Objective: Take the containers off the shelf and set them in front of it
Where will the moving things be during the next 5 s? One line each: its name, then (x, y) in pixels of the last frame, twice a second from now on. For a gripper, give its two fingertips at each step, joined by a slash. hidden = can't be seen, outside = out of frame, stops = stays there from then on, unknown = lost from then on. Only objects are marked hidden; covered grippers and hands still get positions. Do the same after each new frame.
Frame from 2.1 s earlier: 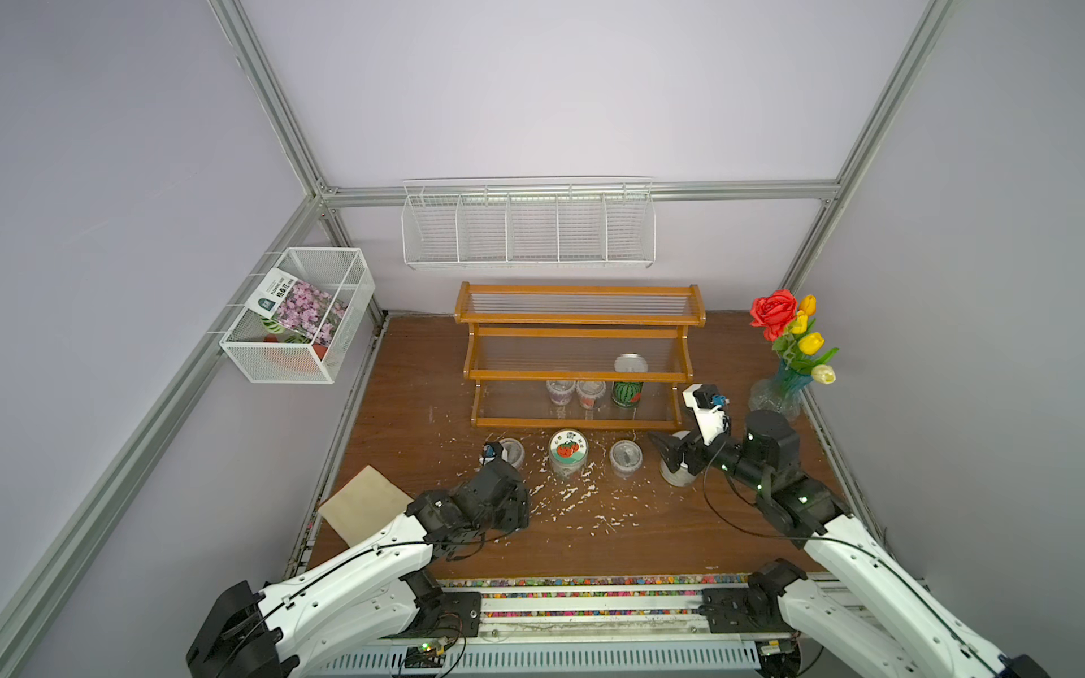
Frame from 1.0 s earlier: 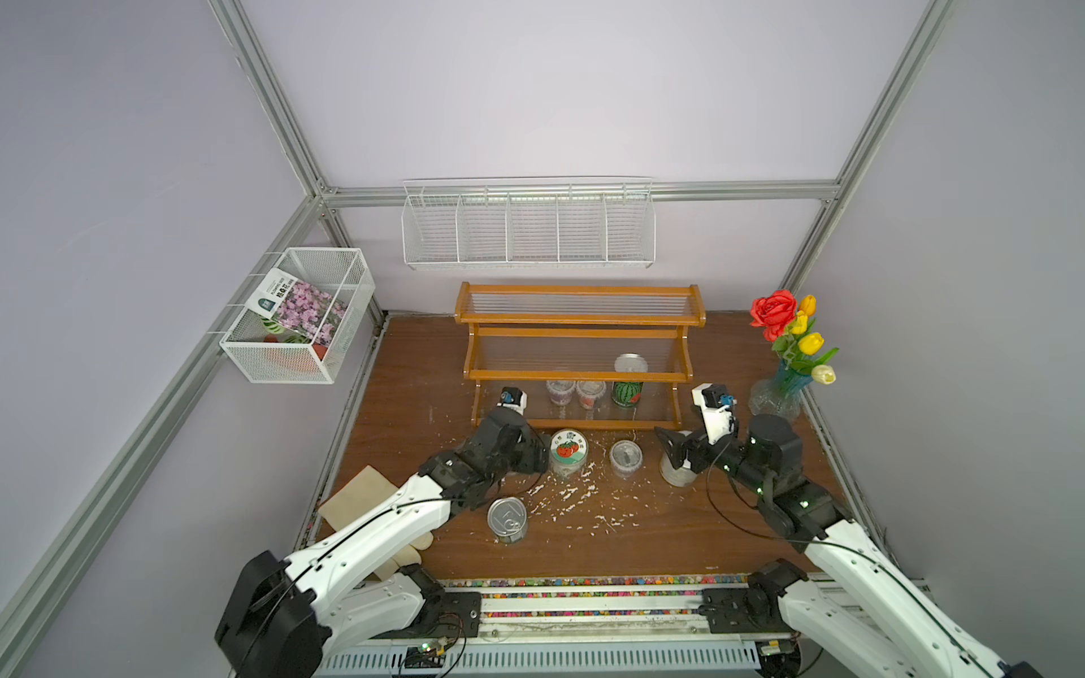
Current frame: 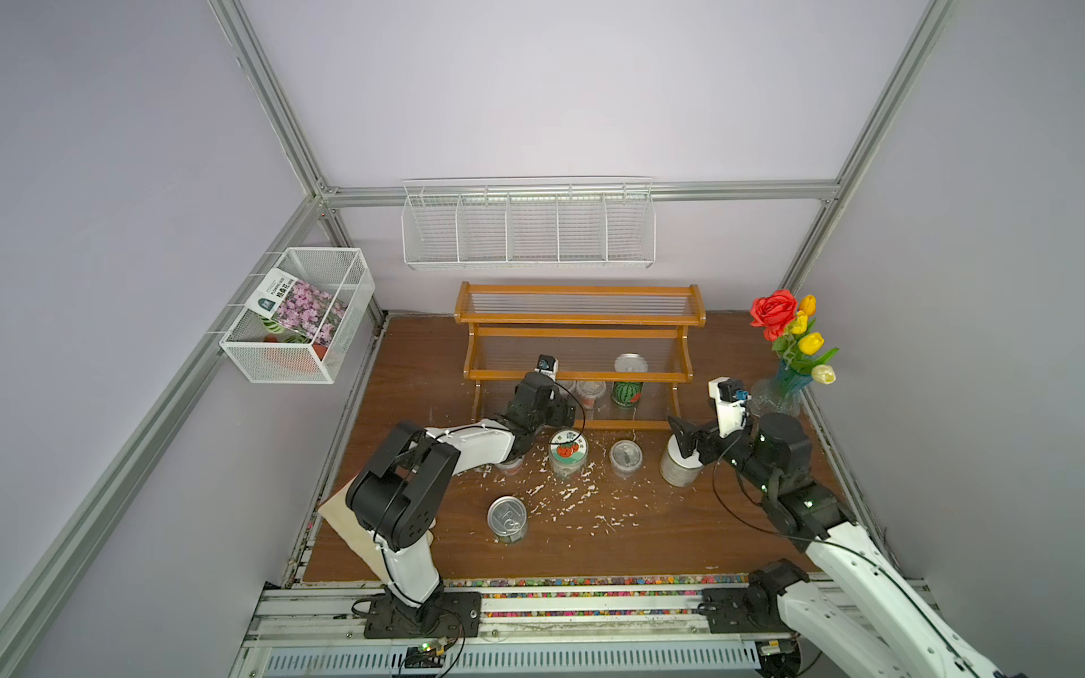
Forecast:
clear plastic tub with dark contents: (559, 392) (559, 392) hidden hidden (556, 392) (553, 395) (573, 438) (576, 502) (571, 513) stops
robot's left gripper: (539, 392)/(575, 399) (540, 385)/(576, 393) (544, 377)/(578, 386) (547, 378)/(573, 386) (541, 384)/(567, 393) (537, 387)/(564, 397) (557, 420)/(585, 439) (563, 494)/(590, 516) (557, 501)/(586, 522) (548, 491)/(585, 515) (548, 416)/(586, 432)

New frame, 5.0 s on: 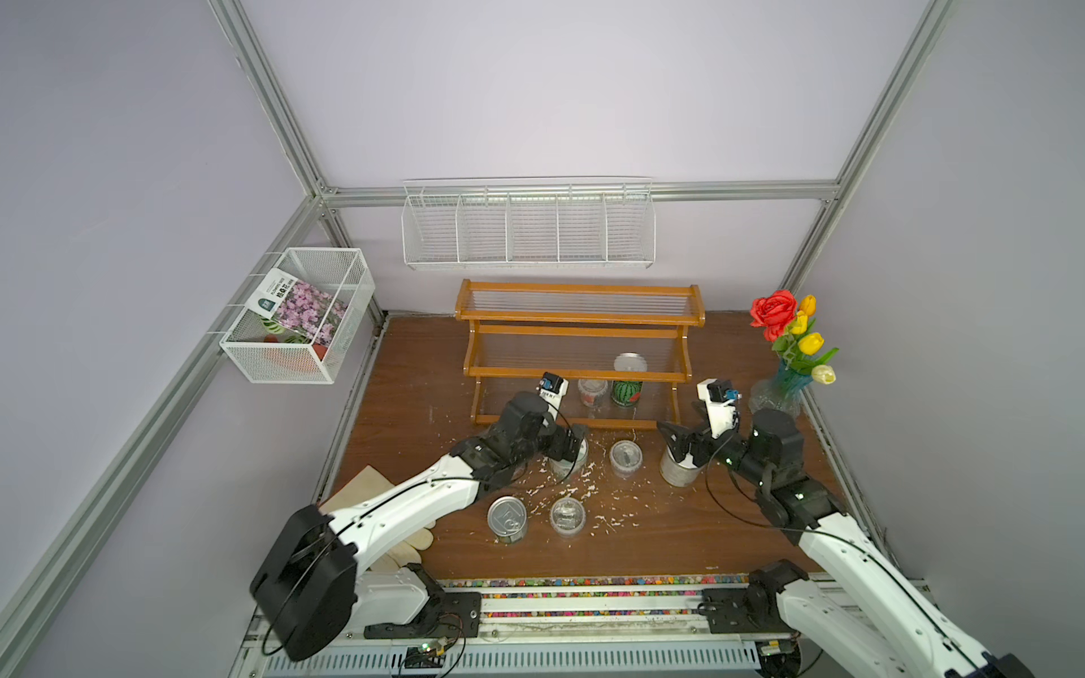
clear plastic tub with red contents: (592, 392) (592, 392) (592, 392) (592, 391) (593, 388) (590, 390) (590, 395) (604, 428) (630, 491) (636, 512) (627, 517)
robot's left gripper: (549, 413)/(587, 429) (565, 392)/(603, 402) (571, 393)/(608, 403) (575, 382)/(611, 391) (580, 380)/(608, 387) (579, 387)/(606, 396) (576, 385)/(603, 395) (582, 403)/(610, 420) (621, 481)/(645, 511) (625, 497)/(648, 526) (616, 497)/(645, 533)

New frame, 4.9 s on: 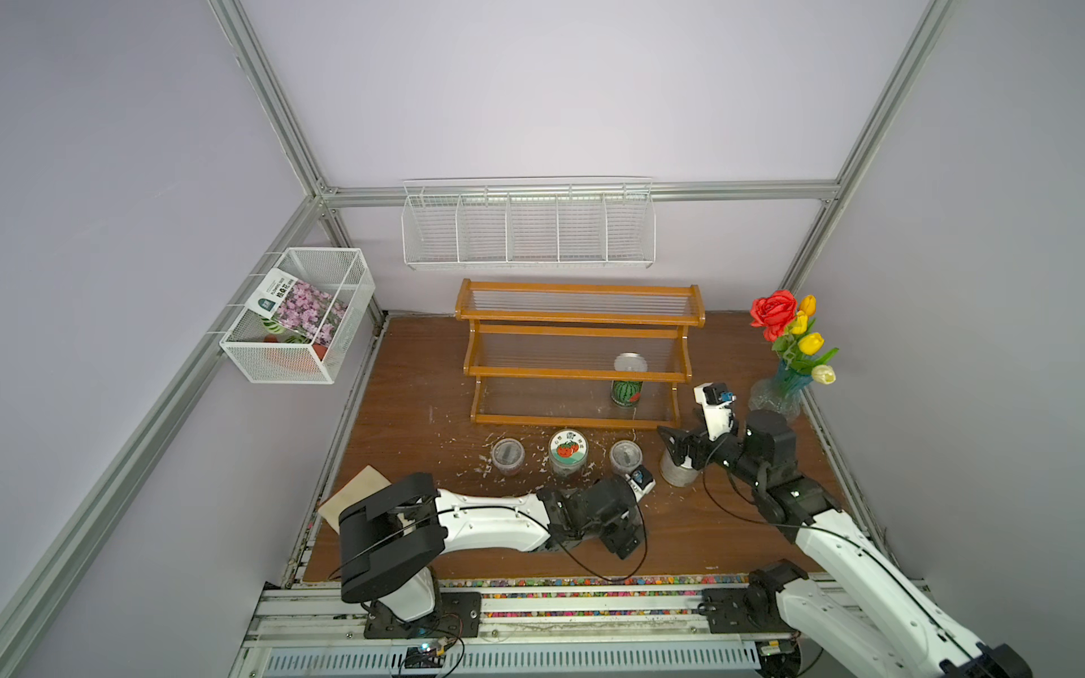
green watermelon-label can: (629, 380) (629, 380) (629, 380) (629, 380) (629, 378) (623, 381) (619, 387) (615, 395) (614, 403) (612, 403) (623, 422)
robot's left gripper: (617, 498)/(646, 532) (606, 477)/(640, 515) (560, 424)/(597, 447) (549, 427)/(586, 448) (546, 433)/(583, 454) (545, 435)/(581, 455) stops
robot's right gripper: (657, 427)/(690, 411) (639, 419)/(672, 405) (619, 388)/(652, 380) (612, 379)/(645, 373) (612, 372)/(643, 367) (608, 376)/(635, 370) (602, 388)/(628, 379) (601, 396)/(626, 385) (600, 405)/(623, 392) (597, 407)/(620, 391) (606, 430)/(630, 406)

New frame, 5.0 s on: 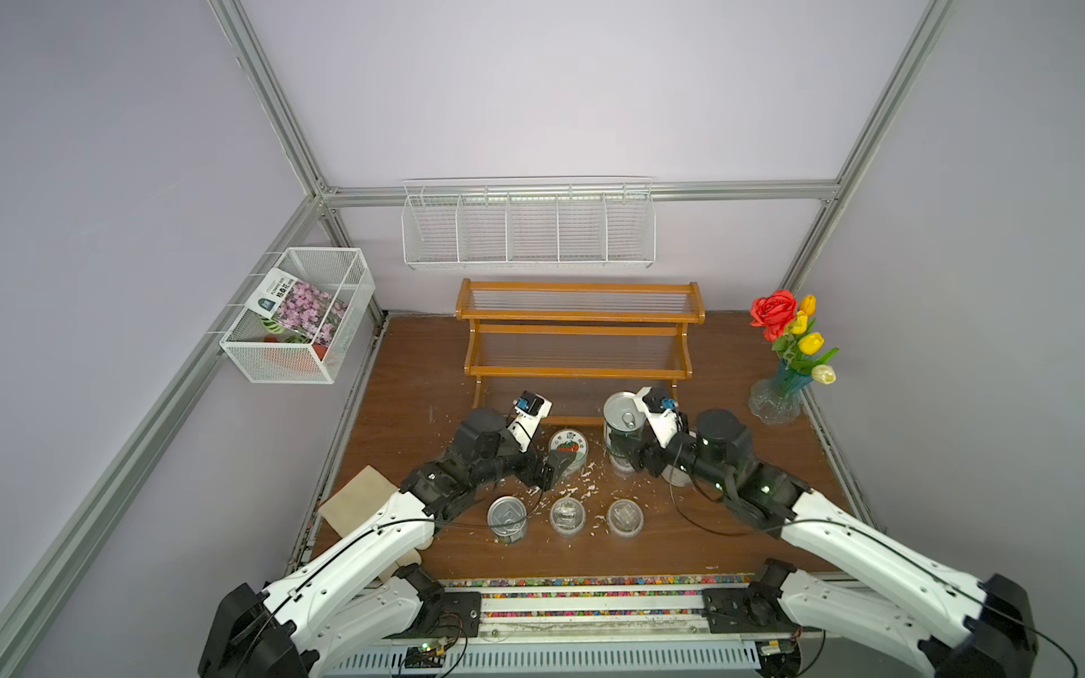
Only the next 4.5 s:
green watermelon-label can: (624, 424) (665, 486) (683, 501) (691, 510) stops
robot's left gripper: (540, 430)/(574, 455) (564, 441)/(588, 476) (560, 441)/(587, 475) (546, 440)/(575, 470) (476, 418)/(518, 429) (413, 428)/(455, 415) (402, 406)/(444, 393) (402, 400)/(444, 390) (408, 411)/(451, 404) (407, 404)/(450, 397)
robot's right gripper: (608, 434)/(633, 410) (648, 495)/(676, 474) (667, 506)/(698, 495) (667, 503)/(707, 494) (688, 450)/(736, 446) (727, 424)/(768, 436) (717, 405)/(756, 415) (718, 397)/(758, 405) (706, 397)/(746, 400) (704, 401)/(743, 405)

